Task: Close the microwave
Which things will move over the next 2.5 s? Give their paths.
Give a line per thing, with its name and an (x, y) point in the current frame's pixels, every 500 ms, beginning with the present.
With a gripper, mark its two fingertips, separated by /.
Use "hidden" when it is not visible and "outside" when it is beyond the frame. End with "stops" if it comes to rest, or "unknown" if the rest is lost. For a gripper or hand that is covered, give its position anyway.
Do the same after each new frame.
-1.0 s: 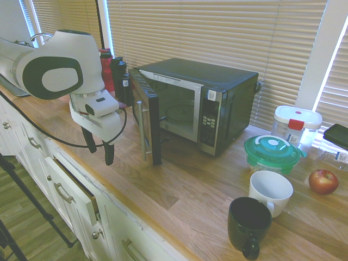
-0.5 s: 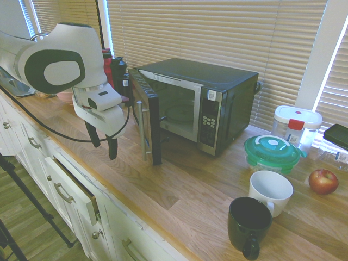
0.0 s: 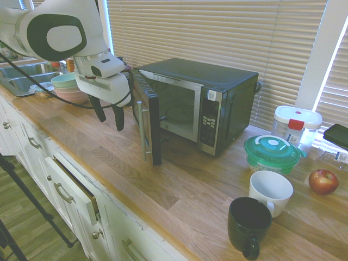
microwave door: (145, 115) (145, 115) (157, 111) (164, 107) stops
robot gripper: (103, 121)/(120, 130) (120, 111)/(139, 119) (149, 103)/(168, 111) (165, 95)/(186, 102) (156, 101)/(177, 108) (140, 118)/(159, 125)

